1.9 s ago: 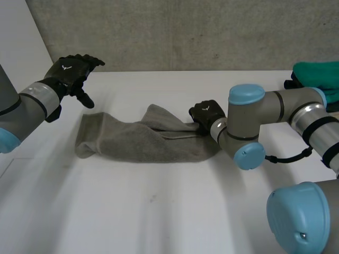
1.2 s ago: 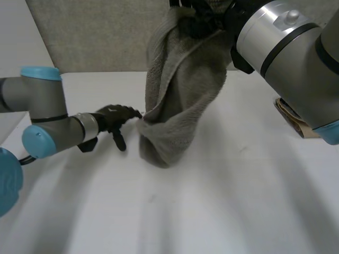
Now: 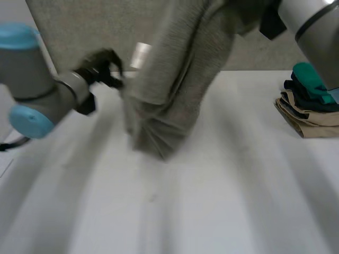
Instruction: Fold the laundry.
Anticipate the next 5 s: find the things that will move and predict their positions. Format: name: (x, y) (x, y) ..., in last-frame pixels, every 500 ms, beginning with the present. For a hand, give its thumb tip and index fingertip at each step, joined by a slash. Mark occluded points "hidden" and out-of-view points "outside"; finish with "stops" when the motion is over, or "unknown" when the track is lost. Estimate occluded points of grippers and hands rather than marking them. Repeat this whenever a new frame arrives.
grey towel: (177, 74) (167, 132) (164, 134) (169, 120) (174, 106) (175, 98) (166, 112) (157, 119) (157, 119) (152, 106) (161, 98)
left black robot hand: (121, 85)/(122, 75) (120, 142)/(123, 130) (99, 129)/(108, 89) (102, 117)/(109, 88) (106, 105)/(110, 86) (110, 101)/(112, 91) (113, 133)/(116, 119) (92, 134)/(99, 101) (72, 134)/(82, 96) (74, 152)/(88, 116) (84, 152)/(96, 123)
right black robot hand: outside (238, 129)/(231, 122) (237, 130)/(218, 98) outside outside outside (238, 128)/(230, 112) (237, 135)/(215, 111) (212, 145)/(195, 132) (216, 83)/(205, 69) outside

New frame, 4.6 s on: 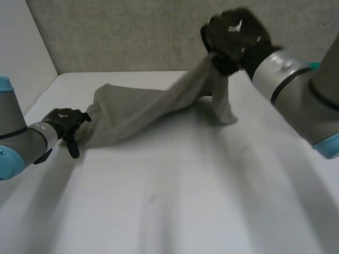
grey towel: (151, 103) (163, 97) (176, 91) (188, 85) (167, 117) (156, 38) (158, 100) (161, 118) (163, 135) (162, 112) (156, 44)
left black robot hand: (76, 157)/(90, 121) (87, 151)/(97, 124) (98, 146)/(104, 127) (109, 141)/(111, 131) (52, 95)/(54, 82) outside (77, 115)/(79, 104) (71, 133)/(76, 122) (64, 147)/(71, 137) (58, 159)/(68, 149) outside
right black robot hand: (219, 67)/(209, 52) outside outside outside (260, 102)/(249, 87) outside (249, 120)/(243, 108) (257, 133)/(249, 121) (264, 142)/(254, 130) (270, 149)/(258, 138) outside

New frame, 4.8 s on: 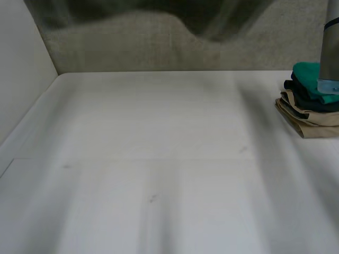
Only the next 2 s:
grey towel: (154, 5) (160, 102) (156, 116) (158, 125) (160, 135)
left black robot hand: outside (68, 114)/(73, 104) (51, 141)/(58, 130) (54, 159)/(63, 146) (57, 176)/(68, 161)
right black robot hand: outside (258, 112)/(249, 98) (263, 138)/(256, 125) (269, 144)/(260, 132) (274, 150)/(263, 139)

